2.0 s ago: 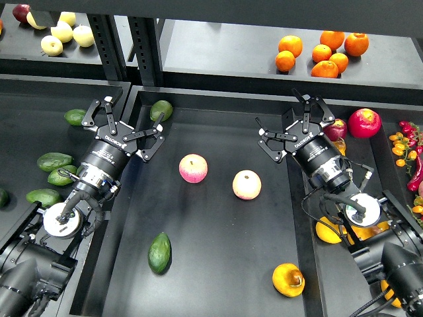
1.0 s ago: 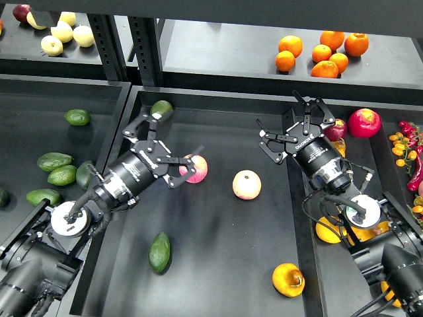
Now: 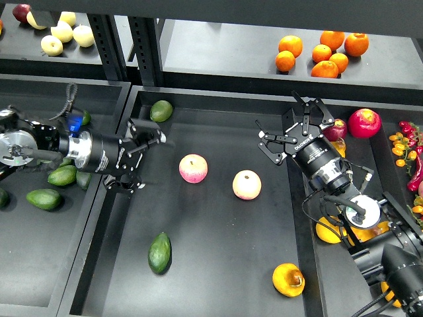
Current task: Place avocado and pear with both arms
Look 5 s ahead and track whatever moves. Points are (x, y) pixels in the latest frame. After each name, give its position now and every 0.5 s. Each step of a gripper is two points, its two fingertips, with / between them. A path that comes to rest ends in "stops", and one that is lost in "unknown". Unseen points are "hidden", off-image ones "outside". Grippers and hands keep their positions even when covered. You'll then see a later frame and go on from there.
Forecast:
dark green avocado: (159, 252) (159, 252) (159, 252) (159, 252) (159, 252) (159, 252) (159, 253) (153, 252) (133, 222) (102, 207) (57, 208)
robot's left gripper: (170, 158)/(149, 188) (165, 214)/(133, 225) (159, 228)/(126, 234) (157, 232)/(124, 238) (161, 239)/(128, 245) (162, 242)/(130, 249) (162, 249)/(133, 255) (160, 248)/(145, 252) (155, 223)/(142, 228) (90, 188)/(76, 195) (35, 192)/(18, 200)
robot's right gripper: (299, 98)/(266, 122) (299, 99)/(266, 123) (299, 104)/(267, 127) (299, 108)/(266, 132) (298, 108)/(266, 131) (297, 108)/(264, 132) (296, 108)/(264, 132) (296, 110)/(264, 133) (294, 114)/(263, 138) (292, 116)/(261, 140) (292, 121)/(261, 145)

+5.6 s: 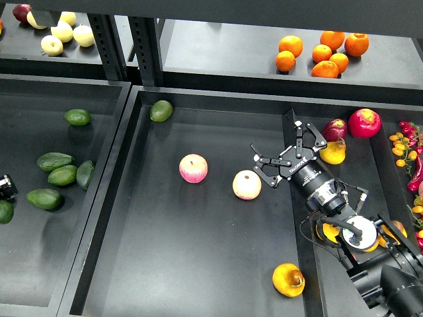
dark green avocado: (3, 210) (2, 221) (3, 235) (9, 242) (15, 248) stops
robot's left gripper: (2, 201)/outside outside outside (10, 240)/outside (18, 241)/outside (20, 238)/outside (26, 227)/outside (31, 188)/(6, 211) (34, 115)/(30, 147) outside/(15, 99) (23, 43)/(48, 79)

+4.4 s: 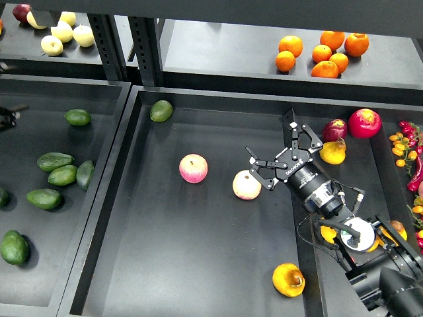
robot's left gripper: (9, 70)/(20, 106) (9, 49)/(32, 86) (92, 49)/(120, 81) (128, 63)/(160, 89) (130, 64)/(165, 92) (136, 69)/(170, 97) (135, 79)/(169, 107) stops
robot's right gripper: (287, 123)/(256, 148) (286, 123)/(256, 148) (290, 121)/(259, 145) (293, 117)/(261, 140) (291, 116)/(259, 140) (281, 95)/(250, 124) (251, 83)/(234, 124) (277, 117)/(279, 157) (310, 180)/(326, 214) (316, 230)/(341, 258) (301, 248)/(325, 275)

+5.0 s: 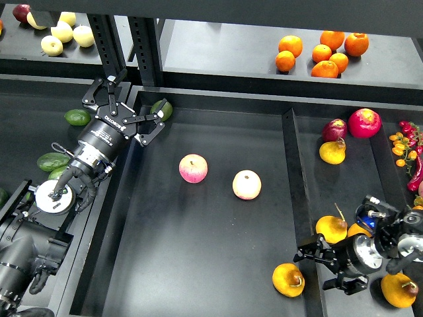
yellow pear: (288, 280) (288, 280) (288, 280) (274, 265) (263, 249) (294, 224) (343, 232) (346, 268) (342, 284) (345, 283) (345, 282)
robot's right gripper: (300, 248)/(325, 275) (291, 255)/(314, 281) (287, 263)/(304, 282) (280, 263)/(282, 267) (270, 244)/(270, 245) (299, 211)/(300, 212) (365, 235)/(365, 236) (358, 278)/(358, 280) (355, 282)/(357, 291) (365, 267)/(374, 299) (363, 246)/(369, 281)

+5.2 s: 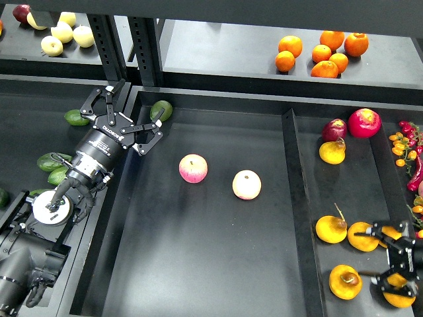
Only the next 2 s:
robot's right gripper: (366, 236)/(368, 271) (366, 163)/(355, 197) (314, 105)/(287, 139) (287, 94)/(255, 122) (296, 95)/(267, 123)

